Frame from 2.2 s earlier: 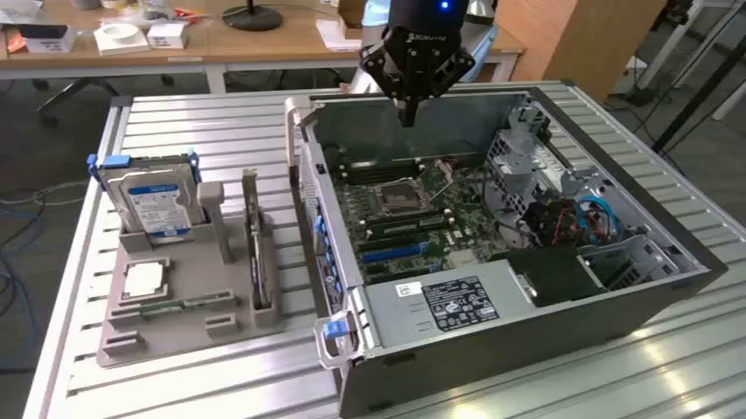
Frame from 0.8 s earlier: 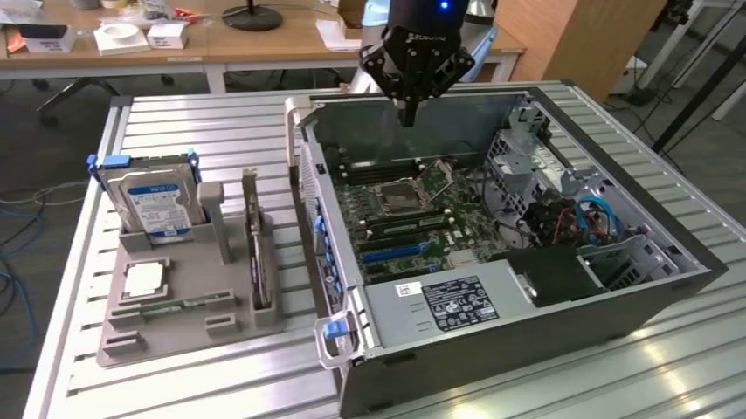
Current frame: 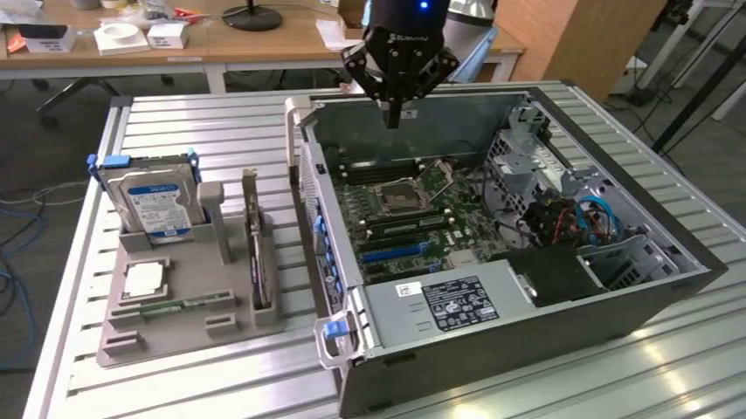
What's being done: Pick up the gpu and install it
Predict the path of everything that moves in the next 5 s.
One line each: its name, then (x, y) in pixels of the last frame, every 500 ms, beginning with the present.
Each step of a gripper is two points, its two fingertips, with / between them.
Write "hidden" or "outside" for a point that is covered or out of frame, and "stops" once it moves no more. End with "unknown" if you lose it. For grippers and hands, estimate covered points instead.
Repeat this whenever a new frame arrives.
gripper: (390, 125)/(390, 125) (379, 126)/(379, 126) (368, 127)/(367, 127) (356, 129)/(355, 129) (344, 130)/(344, 130) (331, 132)/(331, 132) (318, 134)/(318, 134) (305, 136)/(305, 136) (291, 138)/(291, 138) (277, 141)/(277, 141) (265, 143)/(264, 143)

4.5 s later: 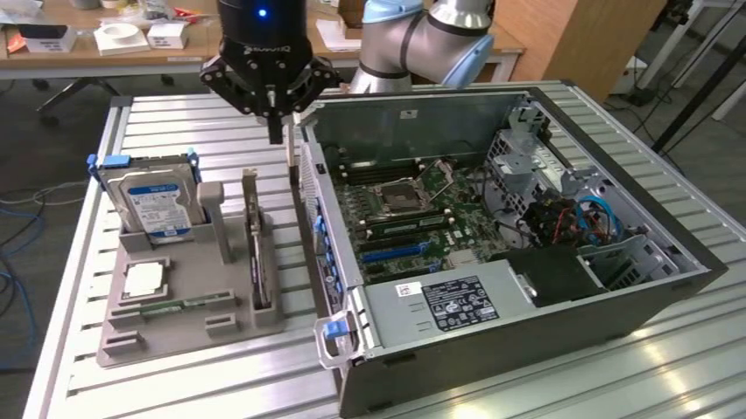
gripper: (277, 141)/(277, 141) (265, 143)/(264, 143) (255, 144)/(255, 144) (255, 144)/(254, 144) (255, 151)/(255, 151) (256, 159)/(256, 159) (257, 165)/(257, 165) stops

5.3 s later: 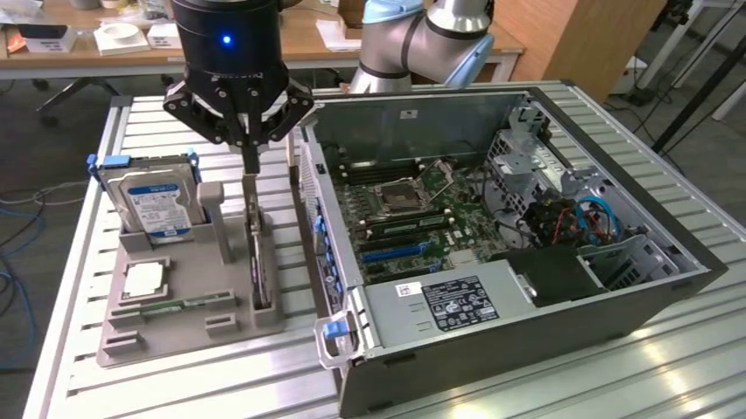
gripper: (253, 170)/(253, 170) (260, 169)/(247, 170) (266, 169)/(240, 170) (269, 172)/(238, 174) (270, 178)/(239, 180) (271, 184)/(240, 186) (271, 190)/(242, 192) (272, 195)/(243, 198) (272, 201)/(244, 203) (273, 206)/(245, 208) (273, 211)/(245, 214)

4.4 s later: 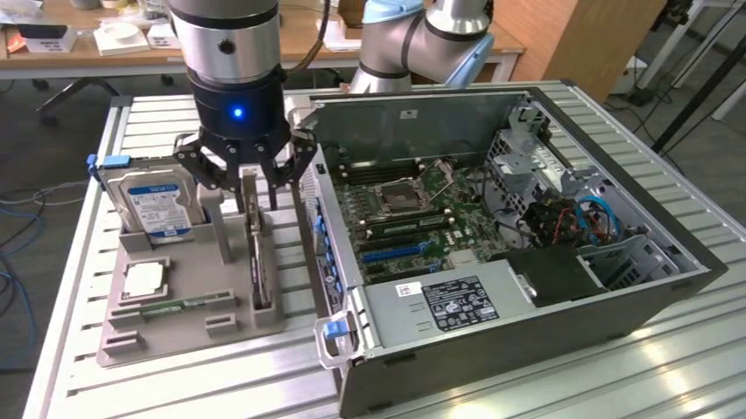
gripper: (273, 205)/(244, 207) (273, 210)/(245, 213) (274, 215)/(246, 218) (275, 220)/(247, 223) (275, 225)/(248, 228) (275, 228)/(249, 231) (273, 229)/(246, 231) (267, 229)/(240, 232) (266, 230)/(239, 232) (266, 233)/(239, 236) (266, 238)/(239, 241)

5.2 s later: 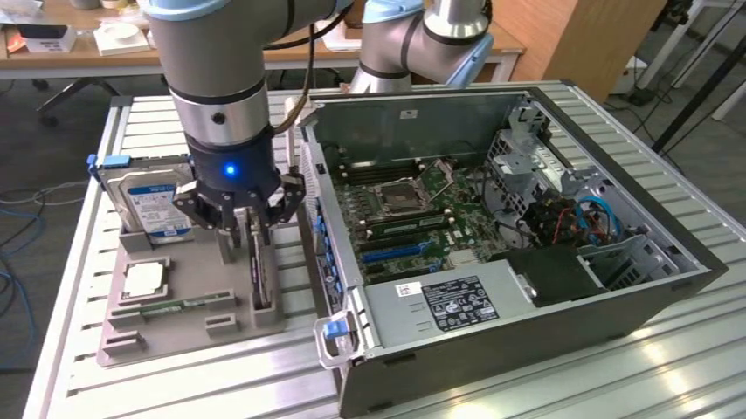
gripper: (267, 240)/(240, 242) (267, 243)/(241, 246) (267, 245)/(241, 247) (268, 247)/(242, 250) (268, 250)/(242, 253) (268, 253)/(243, 256) stops

